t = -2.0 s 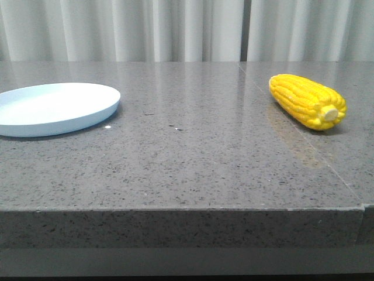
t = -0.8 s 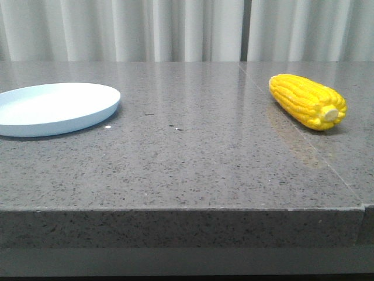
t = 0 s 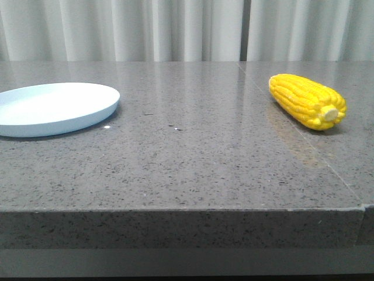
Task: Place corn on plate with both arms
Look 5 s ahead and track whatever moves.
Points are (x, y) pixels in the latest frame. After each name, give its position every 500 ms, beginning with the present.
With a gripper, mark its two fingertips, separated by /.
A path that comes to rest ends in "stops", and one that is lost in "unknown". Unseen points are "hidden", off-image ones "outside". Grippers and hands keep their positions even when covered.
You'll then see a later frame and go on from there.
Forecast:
light blue plate: (49, 109) (49, 109) (49, 109) (49, 109) (49, 109) (50, 109) (57, 108) (85, 108) (152, 114) (156, 116) (161, 118)
robot's left gripper: outside outside outside outside outside outside/(12, 102) outside (23, 75)/(24, 75) (100, 95)/(101, 95) (86, 77)/(113, 69) outside

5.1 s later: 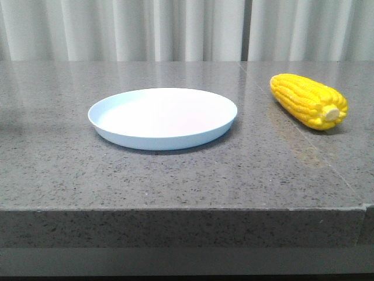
yellow corn cob: (308, 101) (308, 101) (308, 101) (308, 101) (308, 101) (308, 101) (308, 101) (303, 87) (258, 49) (184, 81) (174, 105)
robot's right gripper: outside outside outside outside outside outside (279, 88)/(321, 94) (275, 107)/(301, 112) (237, 43)/(265, 45) (156, 99)/(184, 98) (147, 103)/(191, 104)

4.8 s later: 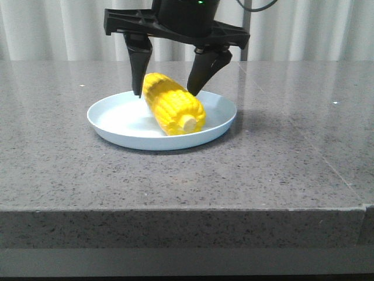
robot's right gripper: (149, 104)/(190, 104) (141, 32)/(186, 40) (188, 11)/(188, 11) outside outside outside stops

